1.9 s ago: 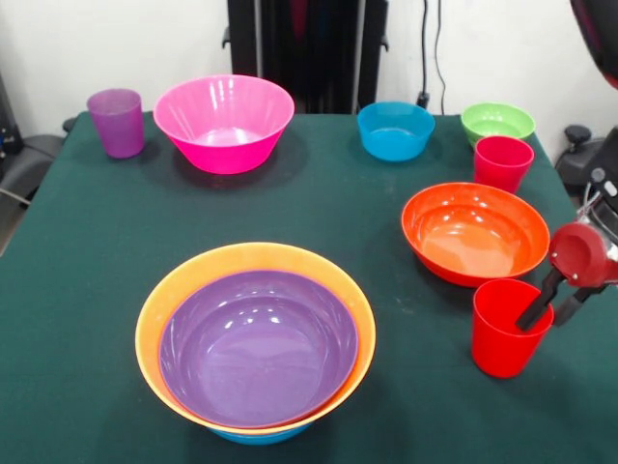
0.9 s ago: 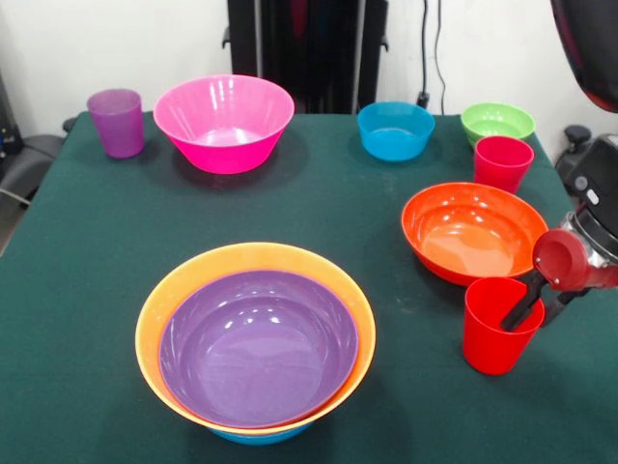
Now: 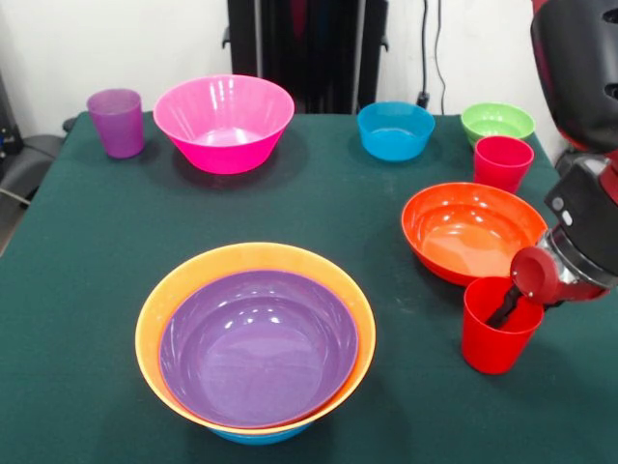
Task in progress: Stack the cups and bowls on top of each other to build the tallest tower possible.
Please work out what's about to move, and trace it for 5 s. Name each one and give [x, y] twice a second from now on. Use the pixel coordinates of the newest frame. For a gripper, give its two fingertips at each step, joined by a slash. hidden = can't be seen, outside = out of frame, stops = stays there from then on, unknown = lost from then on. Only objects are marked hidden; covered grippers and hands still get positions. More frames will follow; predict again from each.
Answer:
red cup: [499, 325] [494, 329] [499, 329] [522, 315] [554, 278] [587, 240] [614, 191] [614, 145] [582, 157] [501, 181] [437, 187]
gripper: [518, 330]/[494, 333] [509, 336]/[509, 336] [511, 337]/[511, 337] [539, 323]/[539, 323] [576, 292]/[576, 292] outside outside outside outside [547, 200]/[547, 200] [488, 204]/[488, 204]

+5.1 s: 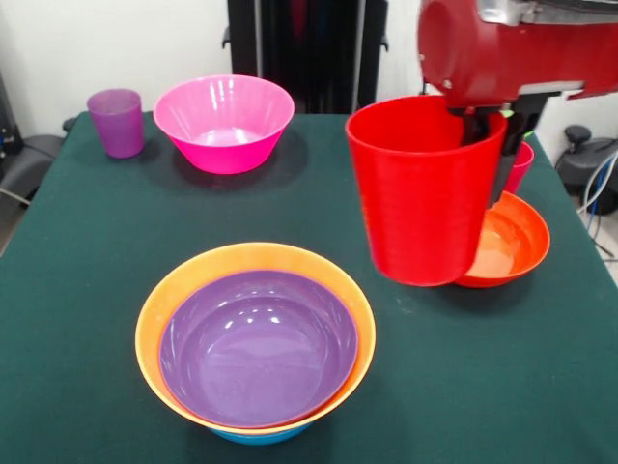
red cup: [425, 188] [378, 180] [317, 201] [317, 242] [323, 271] [293, 270] [266, 258] [249, 264] [245, 285] [253, 291] [277, 296]
gripper: [479, 203]/[479, 203] [435, 196]/[435, 196] [376, 218]/[376, 218] [374, 256]/[374, 256] [381, 291]/[381, 291] [346, 292]/[346, 292] [317, 276]/[317, 276] [296, 286]/[296, 286] [292, 304]/[292, 304] [297, 311]/[297, 311] [317, 312]/[317, 312]

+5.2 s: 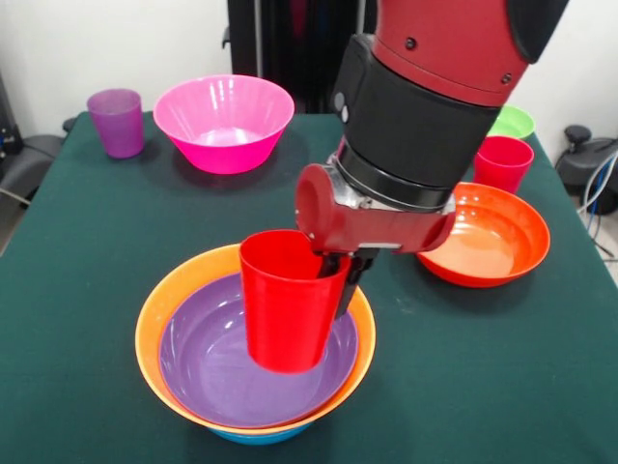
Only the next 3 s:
red cup: [291, 299] [313, 306] [315, 307] [316, 309] [317, 314] [318, 323] [313, 310]
gripper: [334, 315]/[334, 315] [352, 321]/[352, 321] [352, 322]/[352, 322] [350, 321]/[350, 321] [356, 331]/[356, 331] [352, 336]/[352, 336] [345, 319]/[345, 319]

